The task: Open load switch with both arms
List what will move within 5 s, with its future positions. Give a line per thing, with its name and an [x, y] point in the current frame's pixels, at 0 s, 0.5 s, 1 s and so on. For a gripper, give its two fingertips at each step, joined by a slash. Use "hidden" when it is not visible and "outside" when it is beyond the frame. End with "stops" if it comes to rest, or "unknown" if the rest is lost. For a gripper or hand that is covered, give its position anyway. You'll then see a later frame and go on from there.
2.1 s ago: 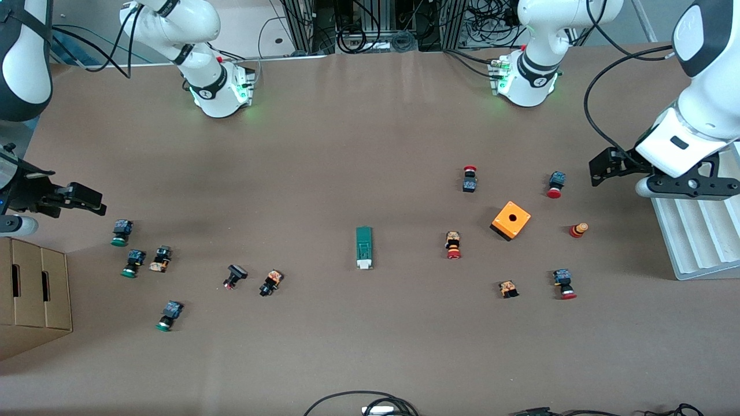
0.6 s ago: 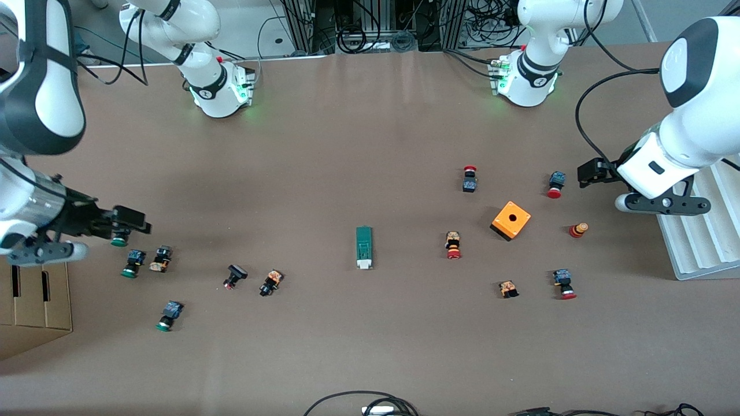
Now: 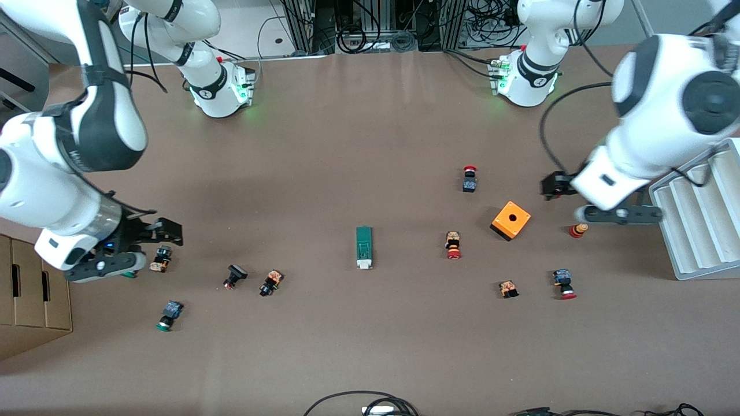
robot's left gripper: [548, 197]/[591, 197] [471, 206]/[510, 202] [401, 228]/[437, 229] [373, 229]/[406, 226] [360, 233]/[391, 229] [352, 233]/[381, 230] [349, 237]/[375, 235] [353, 246]/[378, 245] stops
robot's right gripper: [142, 252]/[180, 243] [152, 254]/[190, 243] [154, 257]/[192, 245] [147, 260]/[185, 249] [137, 259]/[174, 256] [139, 259]/[177, 255] [166, 267]/[203, 260] [198, 279]/[235, 268] [226, 280]/[262, 265] [257, 283]/[289, 261] [269, 292]/[296, 265]

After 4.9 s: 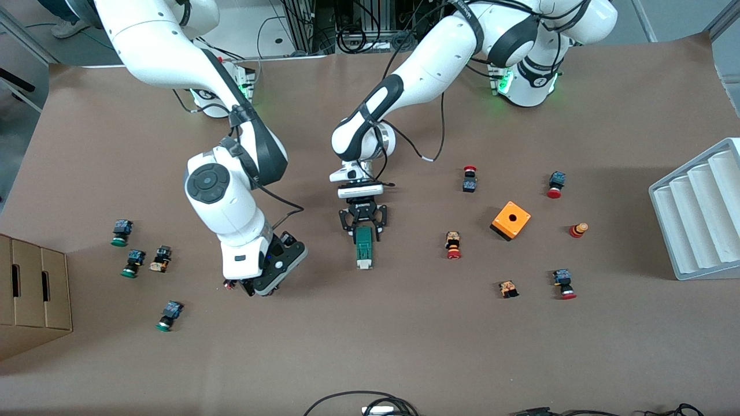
robot's right gripper: [267, 292]/[295, 265] [287, 297]/[309, 267] [319, 295]/[334, 264] [332, 295]/[342, 265] [340, 290]/[349, 261] [350, 282]/[358, 253] [349, 282]/[357, 253] [353, 278]/[360, 251] [356, 276]/[363, 248] [362, 276]/[368, 247] [362, 275]/[368, 247]

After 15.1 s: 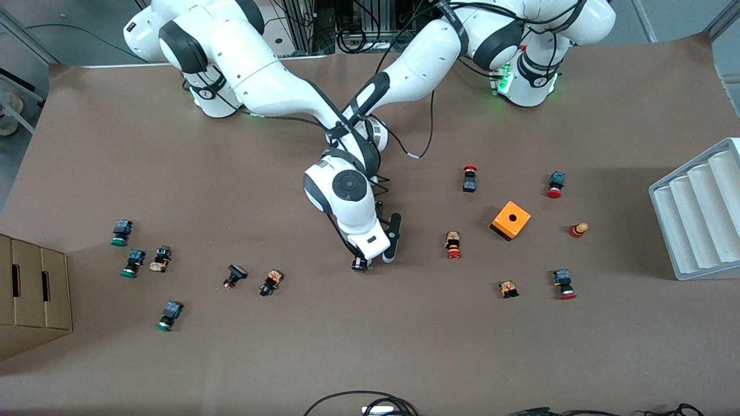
robot's right gripper: [365, 269]/[369, 252] [364, 267]/[368, 251] [364, 265]/[368, 249] [364, 263]/[367, 247] [363, 258]/[366, 243] [364, 258]/[367, 243] [364, 257]/[367, 242] stops

